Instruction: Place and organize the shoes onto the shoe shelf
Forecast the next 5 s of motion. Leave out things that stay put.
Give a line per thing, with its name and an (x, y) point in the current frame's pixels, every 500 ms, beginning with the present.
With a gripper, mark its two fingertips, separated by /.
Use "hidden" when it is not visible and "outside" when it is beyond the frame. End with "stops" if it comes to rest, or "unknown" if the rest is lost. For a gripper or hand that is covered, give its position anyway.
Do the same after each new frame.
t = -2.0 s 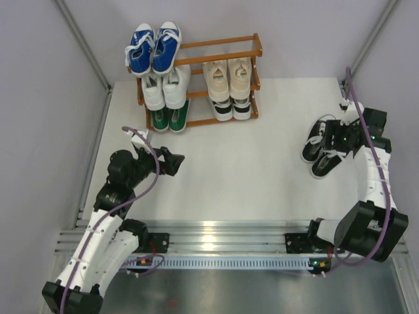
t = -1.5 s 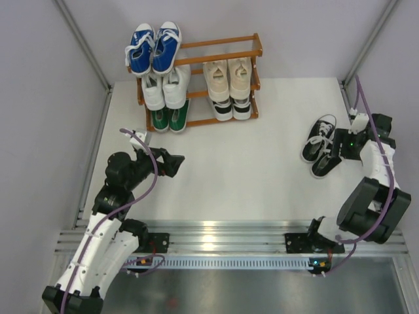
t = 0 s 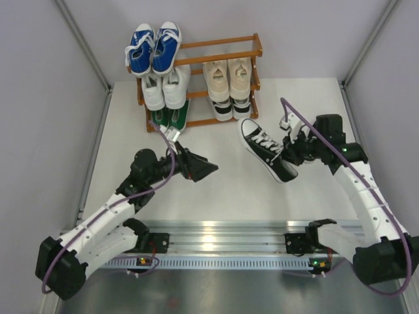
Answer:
black sneaker with white laces: (267, 150) (249, 164) (246, 167) (228, 163) (226, 165) (225, 168) (226, 162) (228, 154) (228, 113) (231, 56) (238, 39)
robot's left gripper: (207, 159)/(217, 166) (219, 157)/(230, 158) (225, 152)/(230, 151) (207, 150)/(210, 148) (206, 153)/(209, 151) (208, 154)/(210, 152) (208, 155)/(210, 152) (203, 154)/(210, 150) (161, 133)/(182, 138) (158, 151)/(178, 159) (157, 151)/(178, 160)
robot's right gripper: (278, 155)/(279, 154) (260, 165)/(260, 164) (256, 167)/(256, 167) (263, 189)/(258, 163) (263, 204)/(253, 190) (260, 195)/(252, 183) (255, 194)/(249, 187) (253, 182)/(253, 182) (254, 140)/(253, 140) (246, 80)/(246, 79) (243, 65)/(243, 64)

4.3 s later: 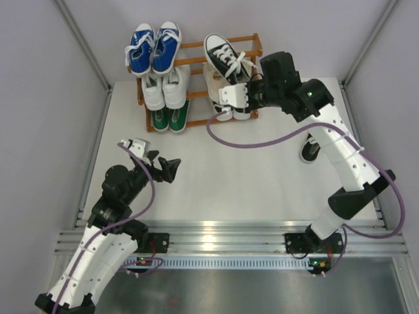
black sneaker with white laces: (228, 61) (235, 44) (243, 36) (244, 38) stops
black sneaker with white laces: (318, 139) (318, 139) (318, 139) (318, 139) (318, 139) (318, 139) (319, 136) (320, 132) (320, 128) (315, 128) (305, 130)
robot's left gripper: (159, 151)/(179, 159) (157, 151)/(177, 160) (157, 151)/(178, 160) (157, 151)/(178, 160) (158, 151)/(178, 161) (158, 151)/(178, 161) (157, 151)/(179, 161) (158, 152)/(179, 161) (176, 155)/(192, 163) (235, 158)/(253, 158) (265, 161)/(283, 155)
robot's right gripper: (246, 92)/(246, 91) (242, 63)/(242, 62) (250, 63)/(250, 61) (248, 56)/(250, 47) (245, 62)/(251, 34) (252, 73)/(266, 45) (316, 124)/(341, 121) (318, 148)/(335, 152) (321, 147)/(322, 148) (300, 144)/(300, 145) (294, 149)/(294, 149)

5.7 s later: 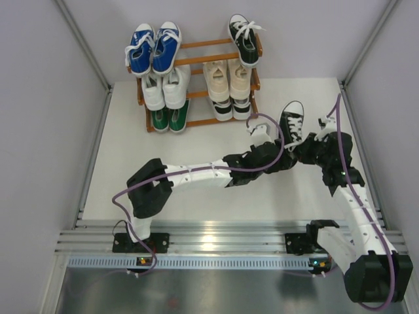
black sneaker with white laces: (291, 133) (288, 138) (285, 142) (263, 150) (251, 118) (240, 69) (222, 44) (216, 34) (216, 38) (219, 41) (220, 41)
robot's left gripper: (275, 162)/(290, 159) (277, 158)/(281, 158) (272, 159)/(272, 159) (247, 151)/(247, 151) (233, 123)/(233, 123) (219, 79)/(219, 79) (206, 52)/(206, 52) (206, 46)/(206, 46) (211, 50)/(211, 50) (216, 52)/(216, 52) (217, 53)/(218, 51)
robot's right gripper: (293, 148)/(294, 148) (292, 150)/(292, 150) (281, 149)/(292, 149) (284, 144)/(301, 138) (295, 144)/(312, 139) stops

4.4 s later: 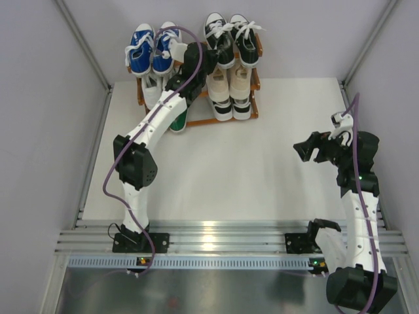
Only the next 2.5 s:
robot's left gripper: (215, 52)/(215, 52) (217, 53)/(217, 52) (221, 55)/(226, 42) (216, 61)/(224, 42) (177, 63)/(198, 54) (133, 145)/(159, 147)
robot's right gripper: (295, 144)/(313, 141) (295, 144)/(313, 141) (296, 144)/(313, 141) (296, 144)/(313, 141) (296, 148)/(318, 139) (312, 141)/(338, 140)

